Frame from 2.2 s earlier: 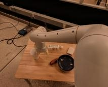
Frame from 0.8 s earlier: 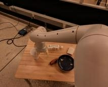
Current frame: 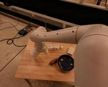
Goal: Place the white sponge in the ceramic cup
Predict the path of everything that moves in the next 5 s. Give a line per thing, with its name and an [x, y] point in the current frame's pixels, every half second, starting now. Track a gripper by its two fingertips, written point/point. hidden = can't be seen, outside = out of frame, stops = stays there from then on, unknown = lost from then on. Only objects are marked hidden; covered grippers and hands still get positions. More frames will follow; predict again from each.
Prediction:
robot's right gripper: [38, 57]/[49, 56] [38, 57]/[49, 56] [38, 57]/[49, 56] [38, 57]/[49, 56] [38, 57]/[49, 56] [38, 57]/[49, 56] [38, 57]/[49, 56] [38, 57]/[49, 56] [38, 57]/[49, 56] [44, 53]/[54, 53] [54, 49]/[63, 49]

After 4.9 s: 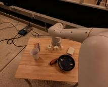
white sponge: [71, 51] [71, 51] [71, 51] [71, 51] [71, 51] [71, 51] [71, 51] [71, 50] [70, 49] [70, 48] [65, 44]
robot's right gripper: [52, 50]/[61, 50] [59, 47]/[68, 49] [63, 47]/[72, 48] [66, 48]/[75, 50] [67, 50]/[75, 52] [68, 49]/[76, 51] [68, 49]/[76, 52] [68, 50]/[75, 52] [70, 51]/[73, 51] [71, 48]/[71, 48] [66, 42]/[66, 42]

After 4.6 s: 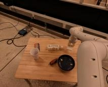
white sponge: [70, 47] [63, 44] [57, 44] [51, 45] [46, 45] [41, 46] [38, 47] [37, 48] [36, 49] [35, 49] [34, 49]
robot's right gripper: [71, 47]/[71, 47] [63, 42]/[64, 42] [56, 42]/[57, 41] [51, 43]/[51, 43] [46, 44]/[46, 44] [41, 44]/[42, 44] [37, 46]/[37, 45] [34, 46]/[34, 46] [33, 47]/[33, 47] [32, 47]/[32, 47] [32, 46]/[33, 46]

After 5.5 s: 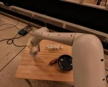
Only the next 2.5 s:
white sponge: [34, 49] [34, 50] [34, 50] [33, 51] [34, 51] [34, 52]
robot's right gripper: [31, 48]/[31, 47] [30, 49]/[31, 48] [28, 51]/[33, 47] [27, 52]/[34, 45] stops

